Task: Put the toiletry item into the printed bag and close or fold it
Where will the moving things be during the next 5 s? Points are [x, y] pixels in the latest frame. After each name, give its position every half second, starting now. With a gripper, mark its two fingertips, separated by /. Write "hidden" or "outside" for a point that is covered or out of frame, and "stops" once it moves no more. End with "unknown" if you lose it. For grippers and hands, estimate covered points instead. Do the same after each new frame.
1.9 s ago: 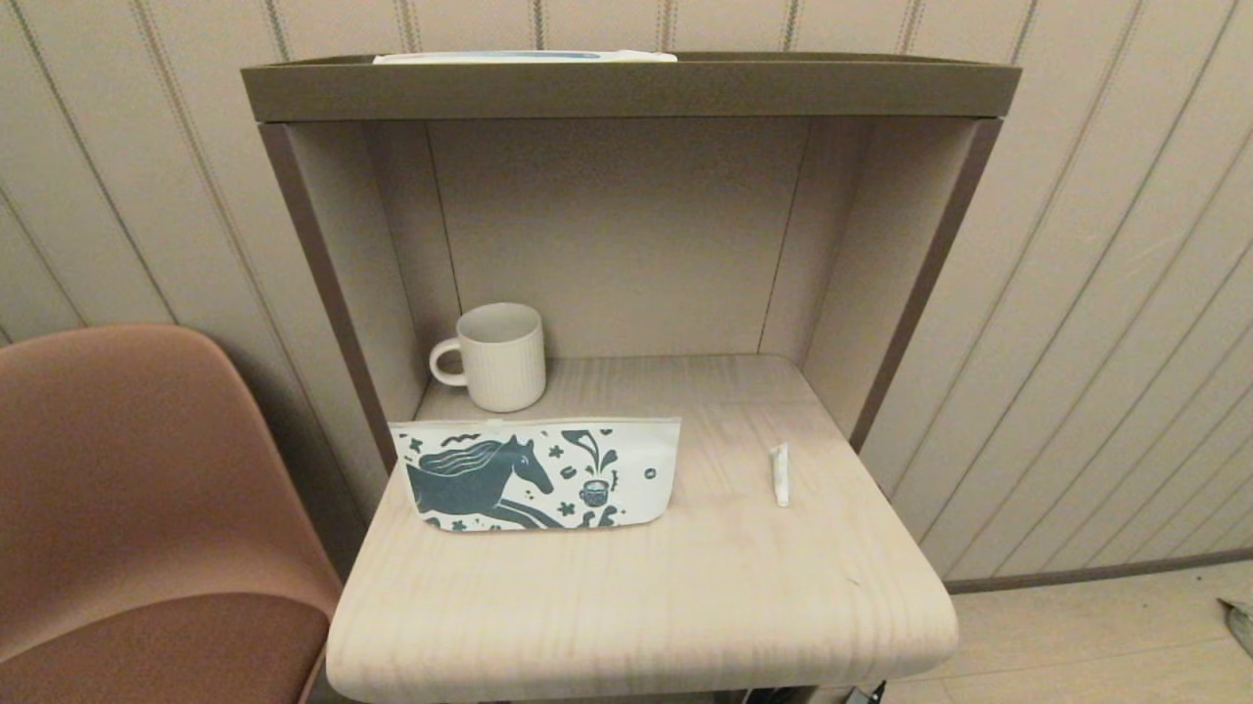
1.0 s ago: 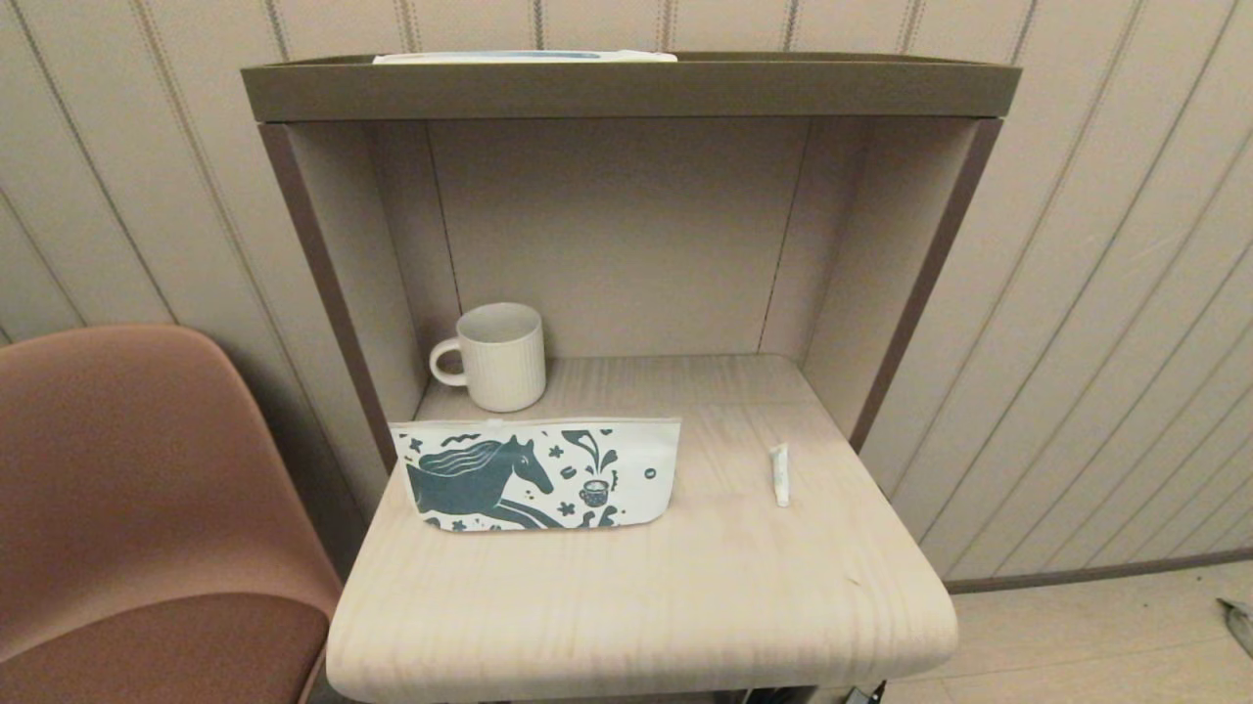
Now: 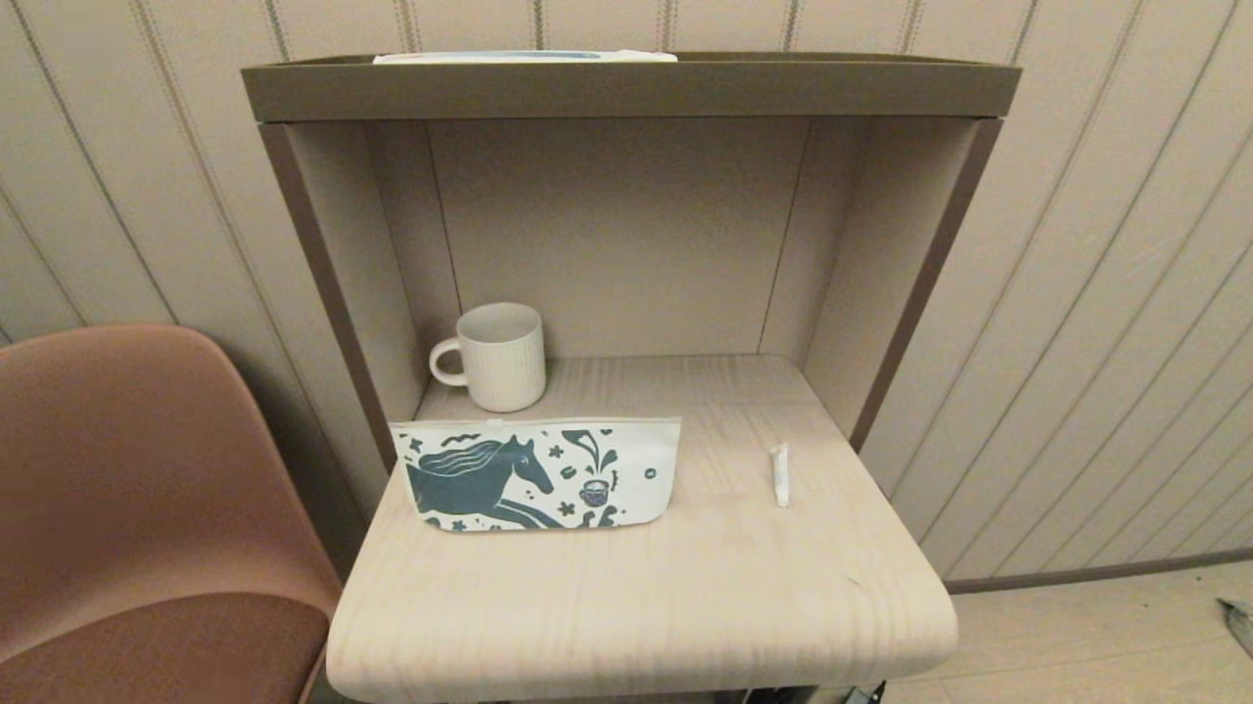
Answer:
robot's left gripper: outside [165, 590]/[165, 593] [245, 588]/[240, 604] [305, 571]/[296, 673] [357, 497]/[360, 588] [393, 454]/[405, 527] [396, 445]/[412, 509] [418, 445]/[431, 510] [440, 454]/[453, 525] [452, 458]/[465, 532] [458, 462]/[470, 536]

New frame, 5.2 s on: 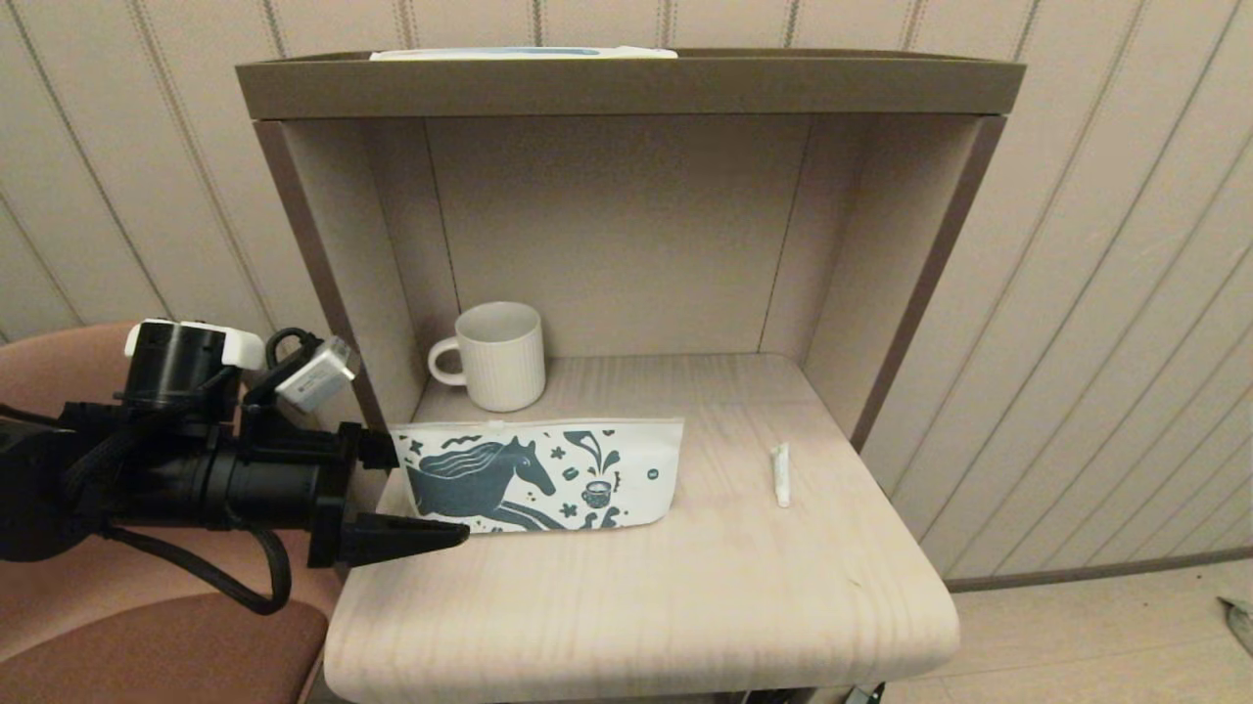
white zip pouch with horse print: [540, 475] [542, 480] [540, 492] [536, 496] [549, 507] [603, 554] [653, 594] [684, 609] [691, 612] [698, 619] [700, 620]
robot's left gripper: [461, 463]/[473, 536] [472, 460]/[484, 535] [476, 492]/[479, 507] [476, 506]/[476, 508] [477, 503]/[477, 506] [513, 563]/[513, 568] [577, 600]/[577, 605] [605, 608]/[605, 613] [609, 613]/[609, 618] stops
robot's right gripper: outside outside outside outside outside outside outside [916, 418]/[926, 395] [830, 588]/[799, 446] [761, 656]/[711, 465] [684, 691]/[652, 495]

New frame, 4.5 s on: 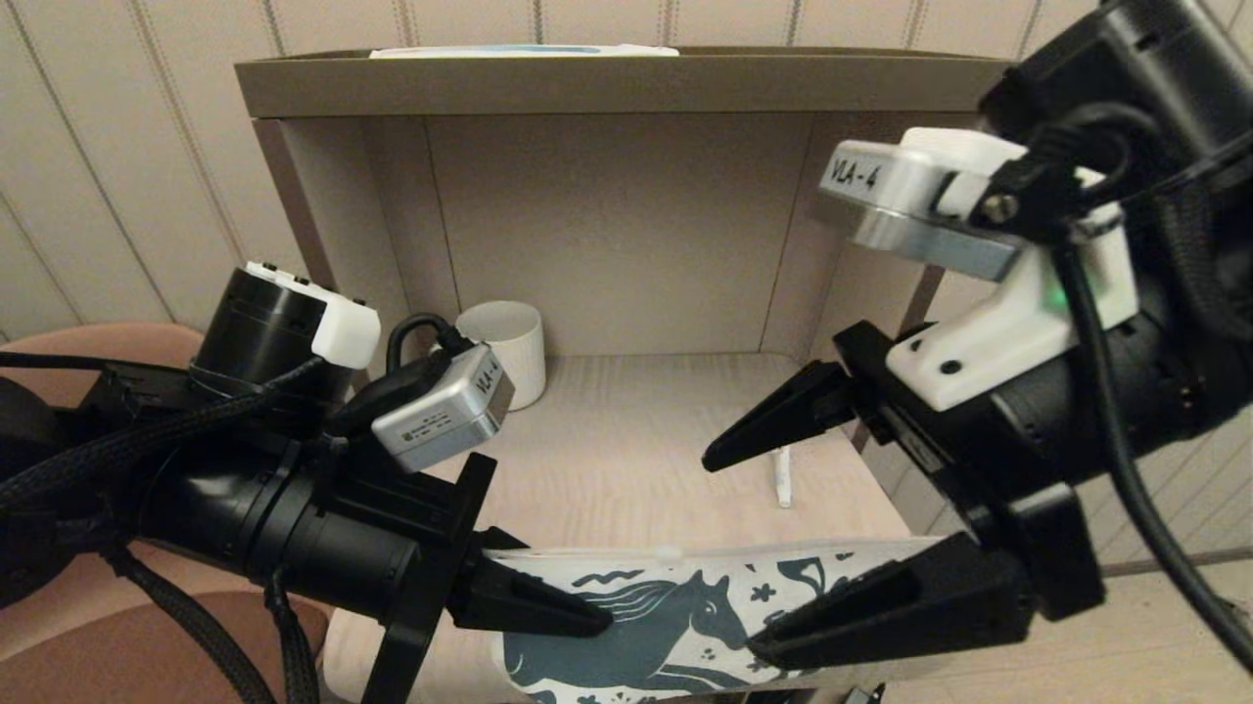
robot's right gripper: [754, 657]/[706, 466] [683, 692]/[652, 496] [685, 692]/[654, 497] [689, 702]/[657, 504] outside/[654, 506] outside/[658, 511] [680, 671]/[655, 522] [685, 696]/[655, 515] outside/[655, 512] outside/[657, 512] outside/[658, 515]

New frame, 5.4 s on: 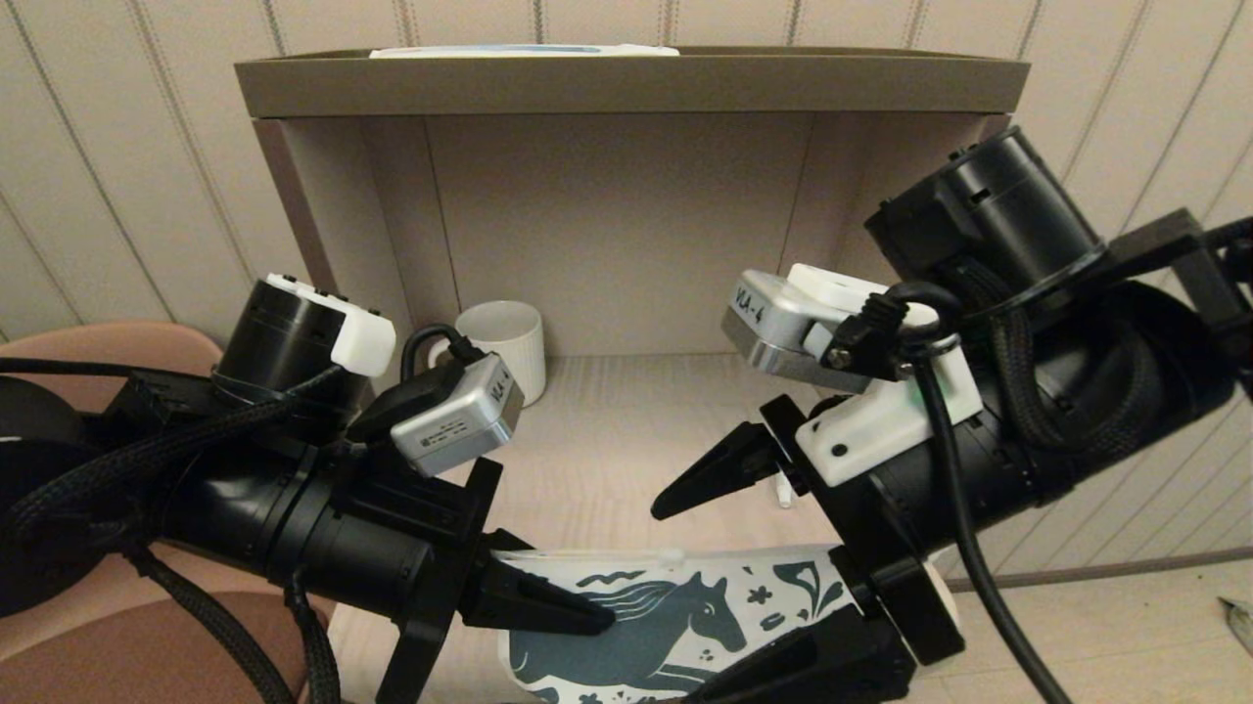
white zip pouch with horse print: [705, 622] [705, 622] [705, 624] [702, 623] [702, 624] [711, 630] [720, 636] [729, 642] stops
robot's right gripper: outside/[654, 515] outside/[646, 510] [687, 688]/[659, 499] [679, 640]/[661, 521] [670, 586]/[668, 575] [693, 582]/[691, 572] [757, 584]/[754, 573] [855, 577]/[852, 567] [913, 579]/[910, 569] [934, 583]/[931, 573] [955, 584]/[952, 574]

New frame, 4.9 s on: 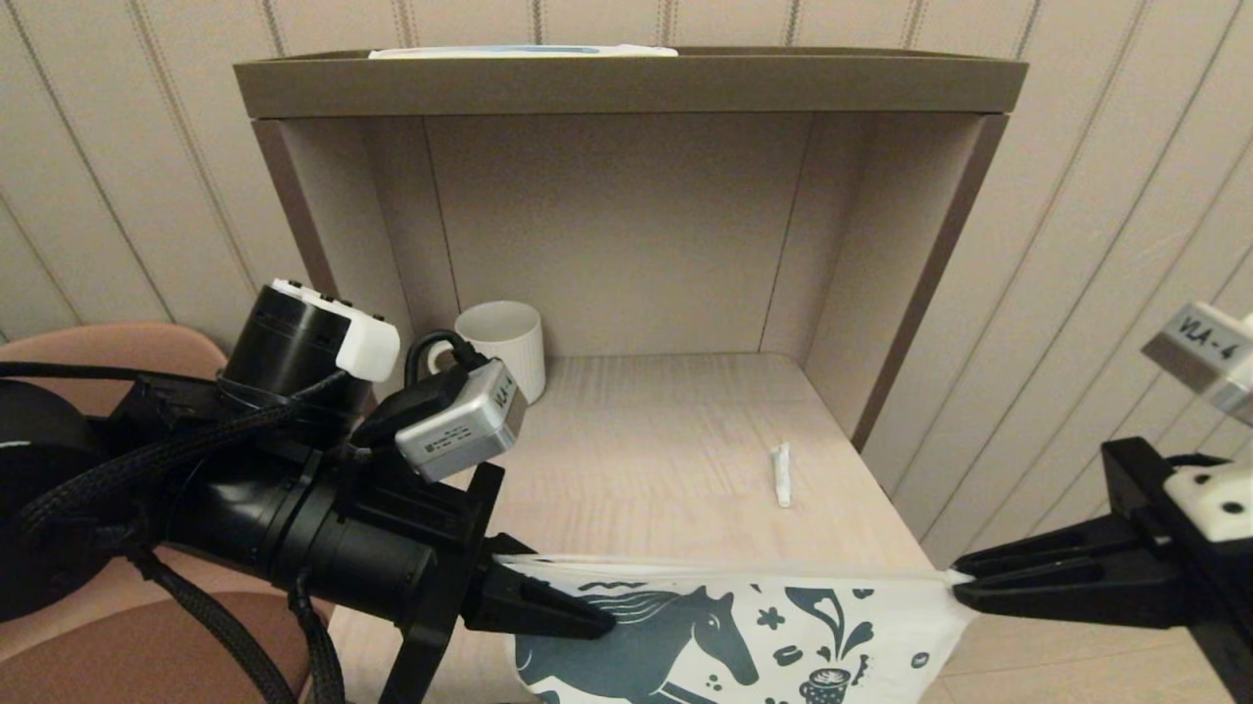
white zip pouch with horse print: [734, 651] [723, 627] [717, 624] [708, 619] [686, 585] [663, 550] [650, 531] stops
robot's left gripper: [612, 621]/[612, 626] [613, 620]/[613, 624] [612, 621]/[612, 625] [613, 621]/[613, 625] [597, 556]/[598, 560] [584, 541]/[585, 545] stops
robot's right gripper: [954, 584]/[951, 575] [936, 551]/[933, 542] [932, 554]/[928, 545] [944, 598]/[914, 510] [913, 487]/[895, 421] [830, 412]/[883, 398] [797, 394]/[891, 375] [782, 416]/[836, 404] [798, 425]/[801, 424] [788, 441]/[792, 440] [789, 439]/[792, 438]

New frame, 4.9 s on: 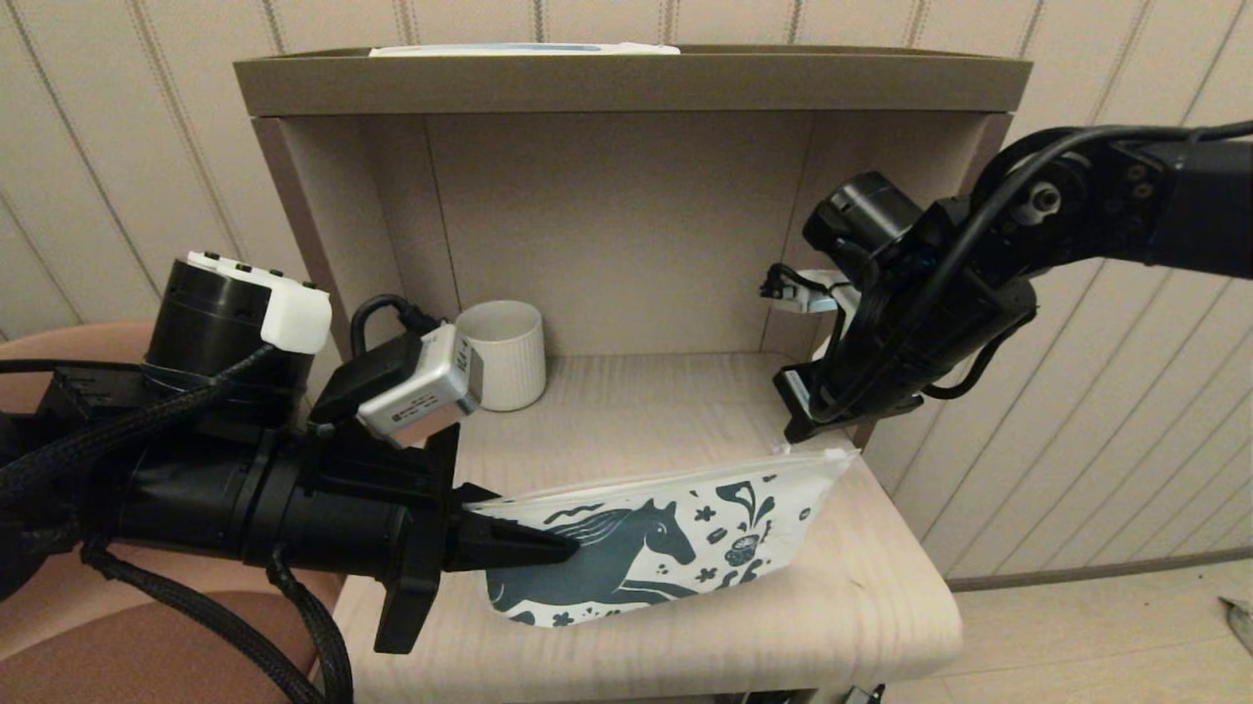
robot's right gripper: [788, 439]/[792, 438] [794, 435]/[798, 435] [797, 435]/[800, 434] [792, 439]/[811, 434] [768, 449]/[832, 434] [750, 468]/[829, 449] [744, 481]/[828, 459] [751, 483]/[819, 465] [751, 488]/[817, 470] stops

